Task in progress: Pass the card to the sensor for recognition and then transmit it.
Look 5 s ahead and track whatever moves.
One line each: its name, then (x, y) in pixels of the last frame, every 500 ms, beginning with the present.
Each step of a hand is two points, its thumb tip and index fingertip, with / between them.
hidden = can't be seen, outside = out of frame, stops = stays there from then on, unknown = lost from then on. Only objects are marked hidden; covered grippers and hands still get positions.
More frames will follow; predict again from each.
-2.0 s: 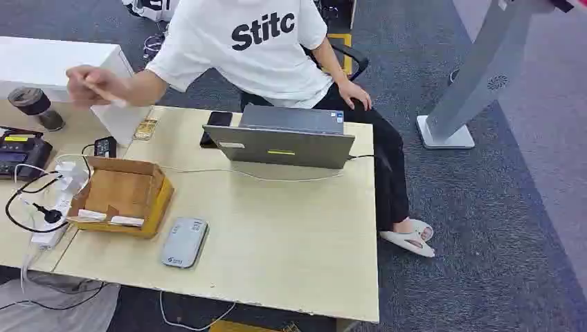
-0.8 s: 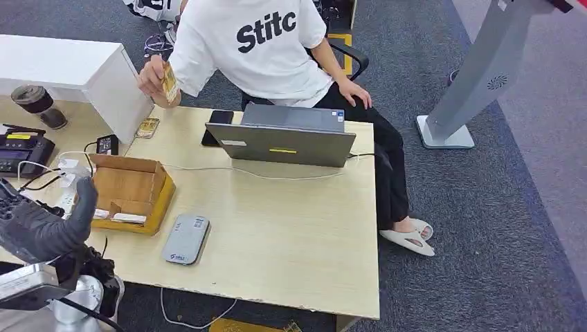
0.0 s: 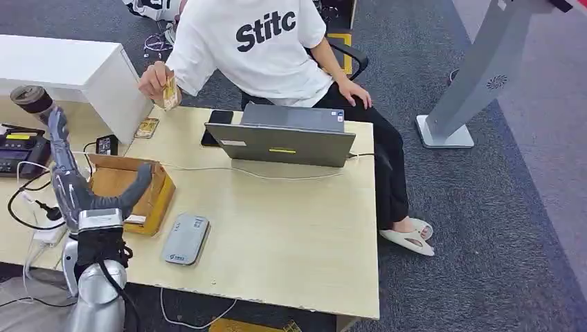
gold patterned card: (171, 92) (175, 119) (180, 146) (172, 147) (166, 152) (171, 170) (165, 201) (159, 209) (136, 215) hidden hidden
robot hand: (146, 166)/(58, 109) (168, 162)/(97, 103) (191, 159)/(137, 97) (174, 149)/(166, 125) (167, 145)/(170, 138) (172, 163)/(176, 157) (167, 191)/(173, 186) (162, 200)/(167, 195) (142, 207)/(146, 201) (136, 213)/(140, 207) (144, 214)/(148, 210)
human hand on the left: (171, 78)/(164, 83) (180, 105)/(172, 109) (190, 131)/(180, 134) (182, 135)/(172, 138) (183, 160)/(176, 163) (191, 182)/(182, 186) (186, 195)/(178, 195) (190, 138)/(171, 149) outside outside outside

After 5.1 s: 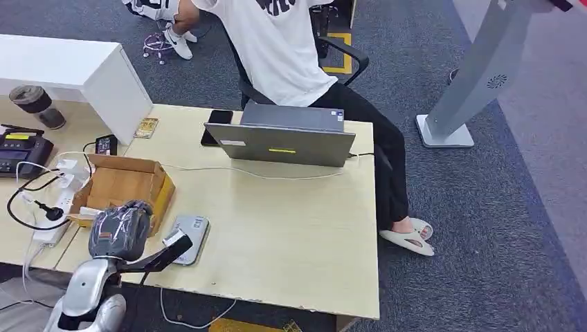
gold patterned card: hidden hidden hidden (145, 222) (156, 225) (156, 229) (153, 235) (150, 232) (149, 230) hidden (103, 141)
robot hand: (146, 215)/(150, 210) (148, 216)/(151, 210) (150, 217)/(153, 212) (154, 218)/(158, 213) (166, 220)/(170, 215) (167, 224)/(171, 219) (164, 229)/(167, 225) (161, 226)/(165, 221) (150, 204)/(155, 199) (127, 155)/(132, 151) (106, 135)/(112, 129)
human hand on the left: outside outside outside outside (170, 136)/(161, 142) (175, 140)/(167, 145) (176, 141)/(169, 147) (177, 142)/(169, 147) (169, 136)/(160, 141) (150, 120)/(138, 126) (112, 132)/(109, 132)
human hand on the right: outside outside outside outside (315, 81)/(325, 91) (325, 84)/(331, 94) (320, 96)/(327, 105) outside outside (336, 72)/(338, 77) (377, 127)/(386, 127)

